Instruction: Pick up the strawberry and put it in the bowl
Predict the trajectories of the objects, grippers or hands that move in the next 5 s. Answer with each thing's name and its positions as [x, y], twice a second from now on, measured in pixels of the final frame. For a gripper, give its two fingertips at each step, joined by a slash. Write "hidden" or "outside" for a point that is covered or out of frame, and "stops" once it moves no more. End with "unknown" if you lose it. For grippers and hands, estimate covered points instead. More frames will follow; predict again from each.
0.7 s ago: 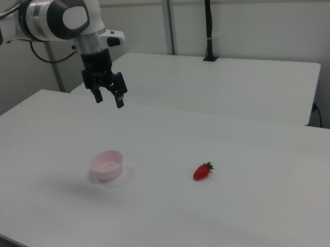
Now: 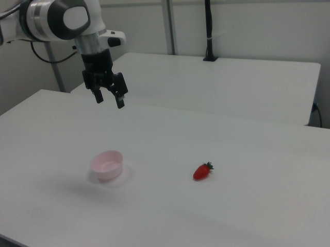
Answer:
gripper: [122, 107]/[102, 103] [146, 117]/[128, 110] [189, 146]/[173, 135] [204, 169]/[189, 159] [209, 174]/[195, 164] [209, 176]/[198, 168] [209, 176]/[200, 170] [197, 167]/[188, 162] [213, 175]/[191, 167] [209, 178]/[192, 172] [207, 176]/[196, 172]

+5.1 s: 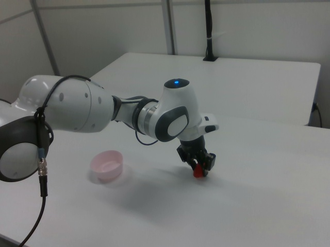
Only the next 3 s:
red strawberry: [199, 170] [166, 158] [133, 146] [116, 151] [108, 163] [106, 166] [106, 166]
gripper: [207, 175]/[198, 172] [198, 165]/[190, 162] [146, 150]/[137, 148] [114, 152]/[98, 151] [115, 139]/[94, 137] [120, 111]/[101, 108] unknown

